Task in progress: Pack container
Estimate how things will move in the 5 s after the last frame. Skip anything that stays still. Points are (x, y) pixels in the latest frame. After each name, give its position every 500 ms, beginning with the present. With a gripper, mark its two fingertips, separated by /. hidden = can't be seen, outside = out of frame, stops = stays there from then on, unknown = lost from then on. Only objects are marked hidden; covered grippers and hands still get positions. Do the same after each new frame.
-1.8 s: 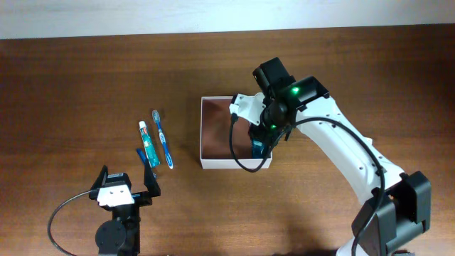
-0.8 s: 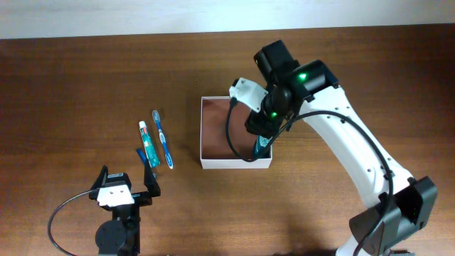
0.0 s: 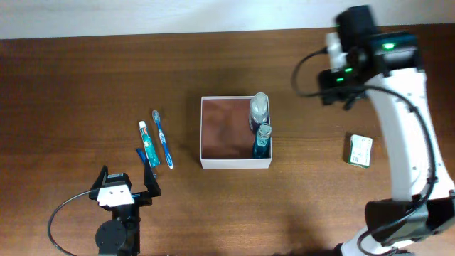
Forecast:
green and white soap box: (360, 151) (360, 151) (360, 151) (360, 151) (360, 151) (360, 151) (360, 151) (362, 152) (364, 153) (358, 134) (350, 111)
robot's right gripper: (326, 96)/(351, 91) (353, 111)/(379, 114) (354, 130)/(379, 138) (353, 146)/(380, 156) (352, 146)/(379, 156) (350, 147)/(376, 157) (351, 148)/(373, 156) (355, 150)/(368, 155) (356, 152)/(365, 156) (355, 136)/(365, 140) (337, 106)/(346, 107)

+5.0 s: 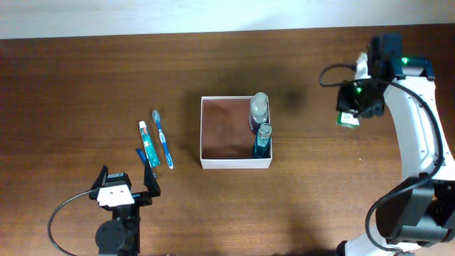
green and white soap box: (350, 111) (299, 104) (255, 100) (235, 110) (224, 116) (225, 121) (227, 126) (227, 127) stops
robot's right gripper: (337, 106)/(346, 107) (290, 83)/(301, 83) (231, 99)/(241, 96) (211, 113)/(220, 110) (213, 116)/(222, 114) (216, 119)/(225, 117) (222, 124)/(230, 123) (220, 125)/(228, 124) (220, 128)/(228, 126) (220, 130)/(231, 128) (216, 118)/(229, 115)

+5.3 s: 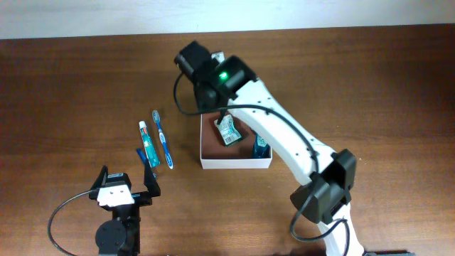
robot's left gripper: (108, 166)/(146, 160) (108, 166)/(146, 160) (108, 166)/(146, 160) (108, 166)/(146, 160) (108, 166)/(146, 160) (103, 160)/(143, 154) (103, 146)/(146, 146) (126, 119)/(163, 121) (136, 125)/(164, 126) (122, 135)/(153, 129) (125, 138)/(153, 132)
robot's right gripper: (213, 96)/(227, 93) (280, 75)/(301, 74) (348, 74)/(387, 82) (365, 75)/(404, 86) stops

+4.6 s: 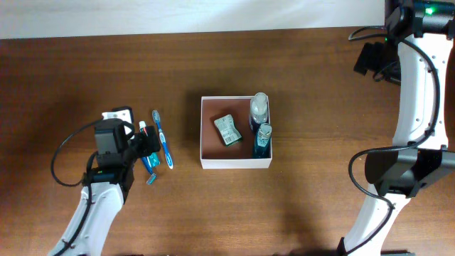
teal toothpaste tube: (149, 144) (149, 144) (149, 144) (149, 144) (149, 144) (149, 144) (149, 144) (149, 144) (147, 145) (145, 139) (140, 119)
robot's left gripper: (120, 136)/(153, 130) (126, 139)/(152, 133) (126, 141)/(156, 134) (131, 138)/(151, 134) (133, 139)/(151, 135) (136, 140)/(151, 136) (140, 141)/(151, 138) (142, 140)/(151, 138) (144, 141)/(151, 139) (145, 135)/(147, 134) (137, 114)/(140, 114)

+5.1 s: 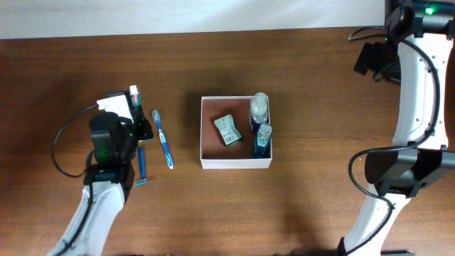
teal toothpaste tube: (138, 112) (169, 97) (202, 100) (222, 107) (222, 113) (225, 120) (227, 127) (228, 130) (228, 132) (221, 134) (211, 136)
robot's left gripper: (138, 108)/(141, 107) (167, 91)/(169, 91) (208, 96)/(210, 96) (225, 99)/(227, 100) (223, 106)/(225, 106) (231, 116)/(233, 116) (228, 121)/(230, 121) (228, 124)/(231, 124) (227, 125)/(231, 124) (227, 120)/(234, 119) (216, 109)/(223, 109)

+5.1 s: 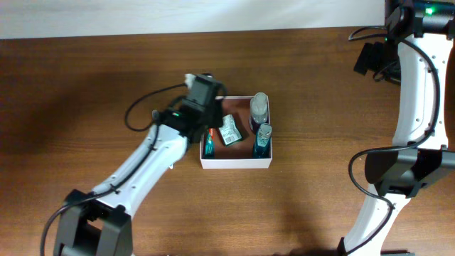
blue and white toothbrush: (163, 139) (163, 139) (163, 139) (163, 139) (163, 139) (163, 139) (163, 139) (164, 139) (164, 139) (184, 130) (204, 120)
robot's left gripper: (206, 110)/(212, 109) (167, 114)/(176, 112) (154, 114)/(167, 110) (158, 125)/(163, 124) (156, 127)/(164, 125) (155, 131)/(165, 128) (156, 133)/(166, 130) (159, 136)/(166, 134) (161, 136)/(163, 135) (159, 129)/(161, 128) (184, 103)/(186, 102)

